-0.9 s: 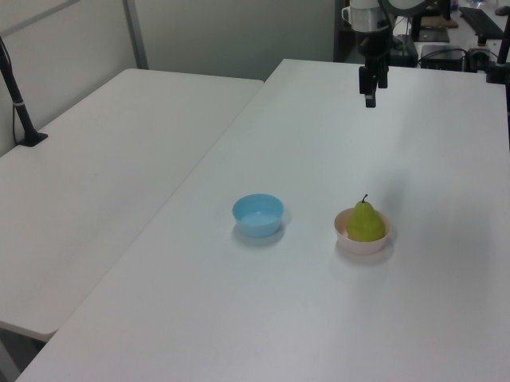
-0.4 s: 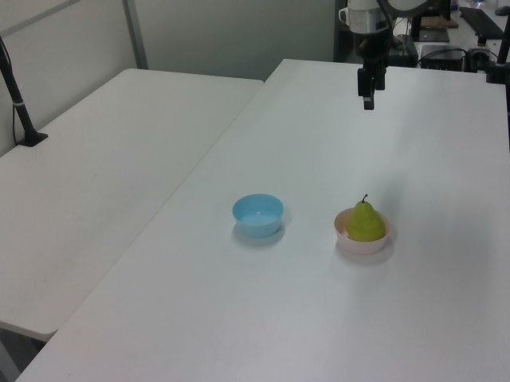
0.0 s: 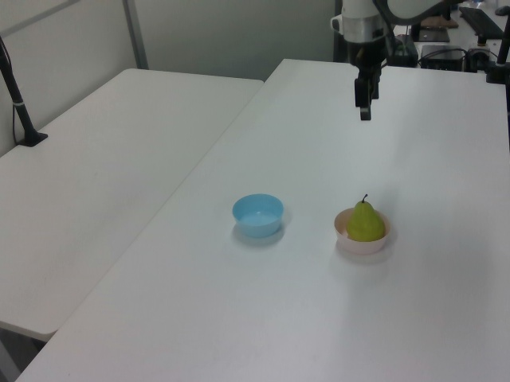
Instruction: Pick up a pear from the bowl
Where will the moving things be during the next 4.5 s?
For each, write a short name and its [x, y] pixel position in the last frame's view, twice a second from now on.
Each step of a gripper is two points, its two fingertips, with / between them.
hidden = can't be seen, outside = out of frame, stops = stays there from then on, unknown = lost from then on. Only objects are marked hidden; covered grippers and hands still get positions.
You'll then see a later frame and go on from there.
green pear: [366, 223] [366, 223] [366, 223] [366, 223] [366, 222] [361, 189] [363, 145] [366, 151] [365, 167] [365, 168]
gripper: [373, 101]/[366, 121] [357, 153]/[357, 176] [357, 187]/[360, 212] [363, 207]/[368, 229] [365, 212]/[368, 231] [360, 184]/[363, 201] [365, 127]/[362, 140] [370, 146]/[369, 158] [366, 157]/[364, 174] [362, 108]/[356, 127]

